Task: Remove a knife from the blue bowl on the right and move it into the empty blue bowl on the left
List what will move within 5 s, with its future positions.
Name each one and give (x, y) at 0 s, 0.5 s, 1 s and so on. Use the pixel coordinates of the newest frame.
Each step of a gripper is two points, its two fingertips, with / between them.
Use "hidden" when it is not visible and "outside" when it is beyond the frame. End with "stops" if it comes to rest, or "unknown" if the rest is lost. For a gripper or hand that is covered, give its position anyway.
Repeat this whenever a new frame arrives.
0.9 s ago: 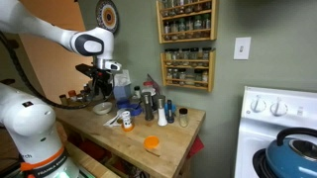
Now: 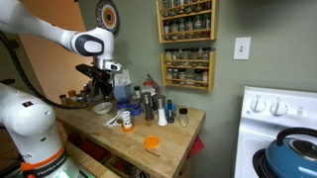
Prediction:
gripper: (106, 102)/(97, 96) (106, 102)/(97, 96) (113, 96)/(104, 92) (119, 92)/(108, 91) (126, 100)/(114, 99) (131, 106)/(120, 105) (131, 108)/(124, 107) (129, 108)/(127, 108) (131, 109)/(125, 109) (129, 110)/(127, 109) (129, 103)/(127, 103)

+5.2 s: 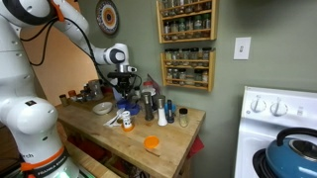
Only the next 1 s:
gripper: (126, 99)/(124, 99) (120, 95)/(118, 95) (120, 94)/(118, 94)

